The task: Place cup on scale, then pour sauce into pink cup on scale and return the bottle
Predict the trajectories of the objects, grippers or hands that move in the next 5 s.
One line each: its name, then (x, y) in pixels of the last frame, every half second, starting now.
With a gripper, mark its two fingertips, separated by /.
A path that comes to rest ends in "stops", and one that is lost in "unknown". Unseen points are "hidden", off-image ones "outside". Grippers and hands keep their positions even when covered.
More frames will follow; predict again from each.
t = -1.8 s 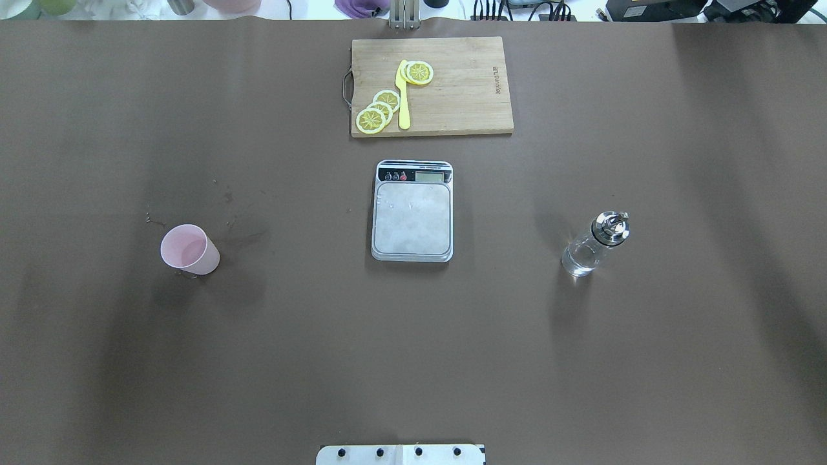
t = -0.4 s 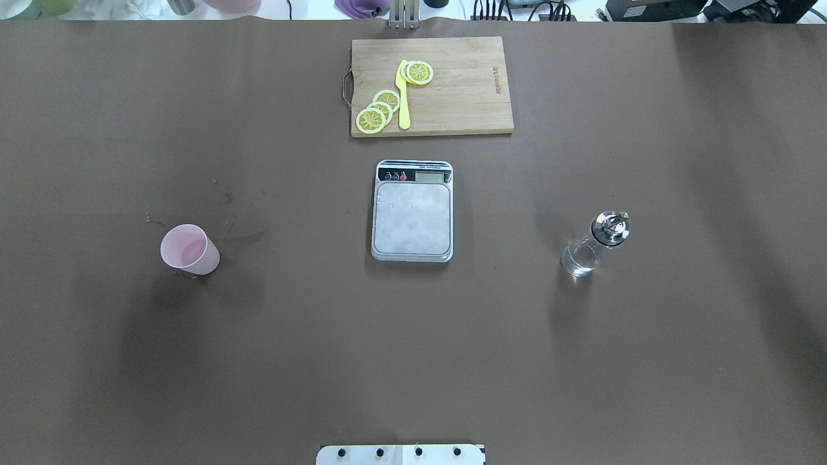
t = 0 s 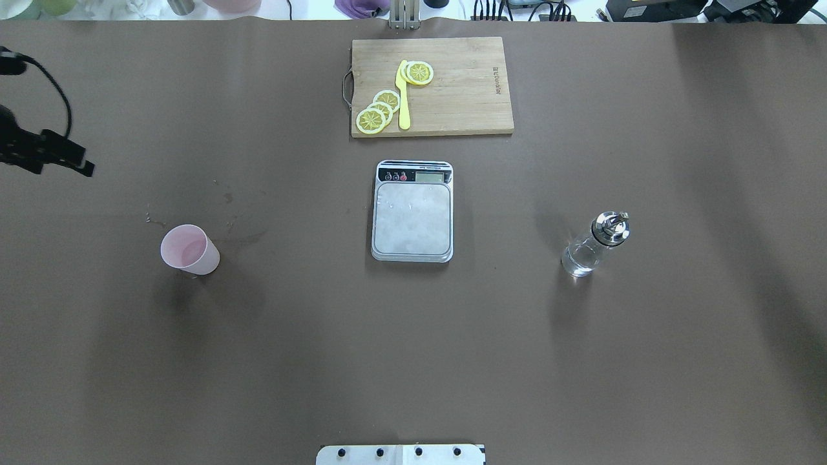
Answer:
pink plastic cup: (190, 249) (190, 249) (190, 249) (192, 249) (206, 247) (305, 213) (392, 204) (406, 203) (416, 203) stops
robot's left gripper: (26, 165)/(74, 168) (125, 205)/(172, 207) (142, 230)/(188, 234) (150, 245)/(182, 248) (183, 245)/(185, 245) (278, 212)/(280, 212) (370, 203)/(372, 203) (394, 200)/(395, 200) (380, 201)/(402, 200) (297, 189)/(348, 185) (250, 178)/(302, 174)
robot's right gripper: outside outside outside outside outside outside outside (771, 217)/(805, 195) (738, 216)/(774, 196) (666, 227)/(705, 206) (665, 236)/(697, 209)

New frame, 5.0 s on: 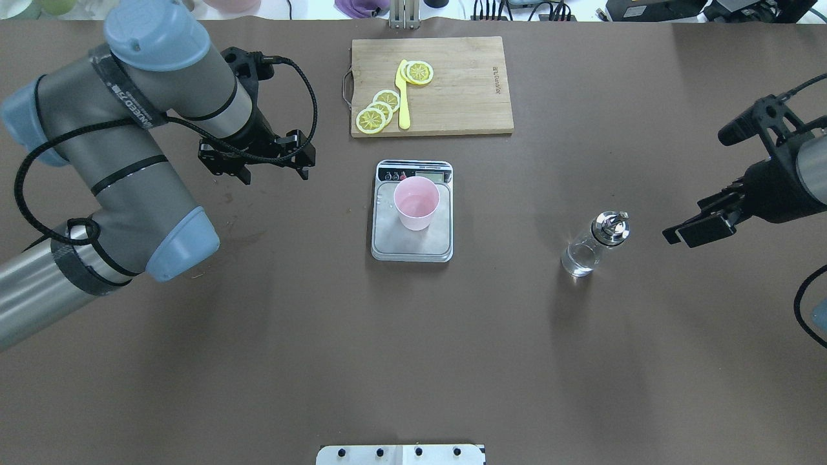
clear glass bottle with metal spout: (594, 245) (594, 245) (594, 245) (594, 245) (594, 245) (594, 245) (594, 243) (594, 239) (592, 228) (551, 198) (509, 178)
robot's left gripper: (251, 178)/(303, 174) (232, 171)/(285, 166) (228, 171)/(282, 165) (227, 169)/(281, 163) (227, 168)/(280, 162) (225, 168)/(279, 162) (225, 168)/(278, 162) (224, 168)/(279, 162) (224, 167)/(279, 162) (212, 157)/(267, 152) (198, 155)/(252, 150)
robot's right gripper: (665, 236)/(697, 209) (655, 229)/(674, 205) (636, 214)/(653, 191) (645, 238)/(660, 204) (602, 266)/(621, 231) (581, 267)/(601, 233) (570, 254)/(592, 222) (566, 249)/(586, 221) (565, 235)/(584, 212) (530, 203)/(555, 182) (493, 192)/(522, 169)

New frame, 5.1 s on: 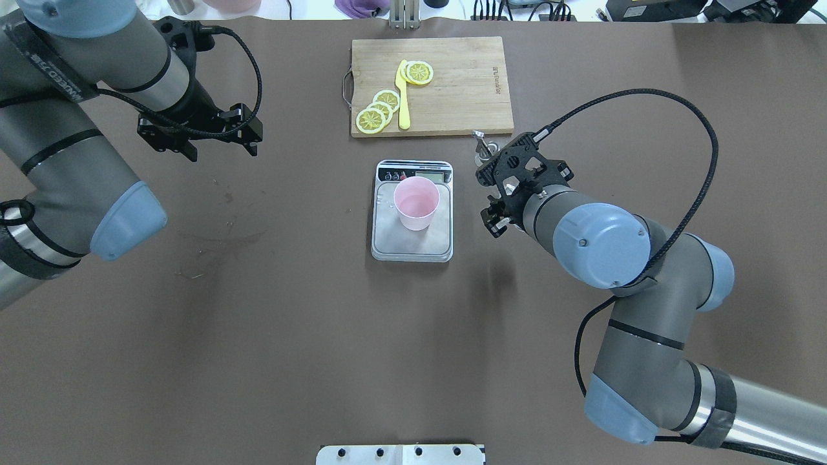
clear glass bottle with metal spout: (504, 180) (500, 189) hidden hidden hidden hidden hidden (508, 183) (506, 175) (504, 168) (503, 160)
robot's left gripper: (196, 154)/(251, 150) (172, 152)/(227, 151) (158, 156)/(213, 156) (152, 158)/(208, 158) (152, 158)/(207, 158) (151, 158)/(206, 159) (150, 159)/(205, 160) stops
robot's right gripper: (493, 197)/(522, 174) (506, 217)/(530, 189) (513, 223)/(530, 191) (515, 216)/(532, 182) (499, 211)/(517, 179) (507, 213)/(524, 180) (514, 206)/(524, 171) (507, 203)/(514, 167) (513, 198)/(515, 161) (511, 188)/(510, 152) (512, 177)/(504, 140)

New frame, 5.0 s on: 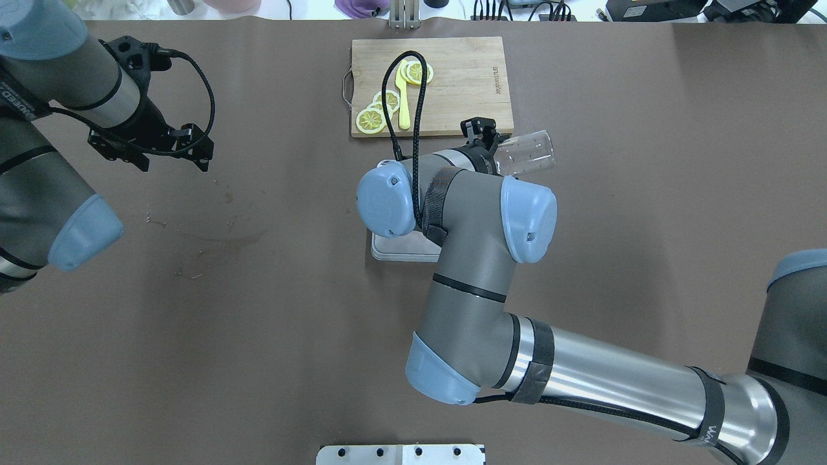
clear glass bottle with metal spout: (503, 160) (509, 162) hidden (510, 174) (567, 164) (662, 159) (741, 165) (748, 169) (752, 174) (747, 180) (742, 186)
robot's right gripper: (512, 177)/(504, 141) (513, 175)/(506, 138) (506, 191)/(514, 155) (509, 192)/(530, 160) (550, 180)/(578, 151) (636, 175)/(663, 150) (706, 180)/(728, 157) (728, 185)/(748, 165) (715, 178)/(732, 156) (710, 186)/(728, 165) (710, 197)/(727, 176)

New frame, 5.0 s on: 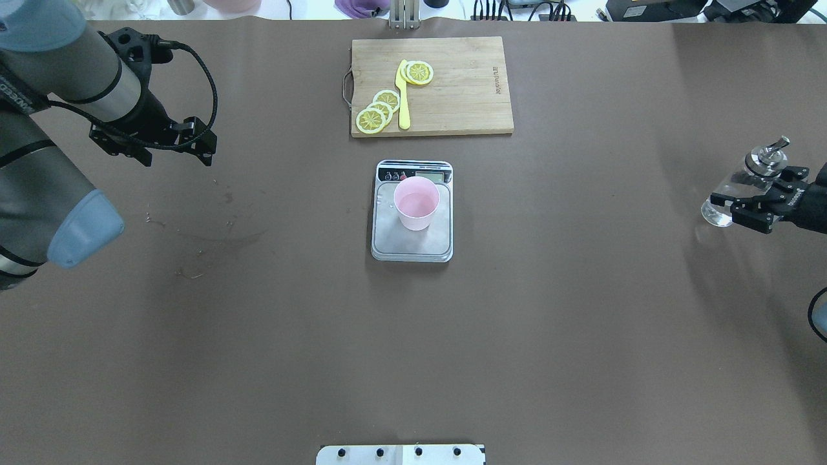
clear glass bottle with metal spout: (742, 186) (741, 192) (741, 199) (743, 206) stops
robot's left gripper: (150, 159)/(205, 159) (150, 159)/(205, 159) (150, 159)/(206, 159) (150, 159)/(206, 159) (150, 159)/(205, 158) (149, 158)/(204, 158) (138, 156)/(194, 156) (86, 134)/(143, 139) outside/(40, 131) outside outside
robot's right gripper: (710, 197)/(727, 176) (709, 205)/(726, 184) (710, 207)/(727, 186) (717, 223)/(739, 192) (763, 247)/(783, 216) outside outside outside outside outside outside

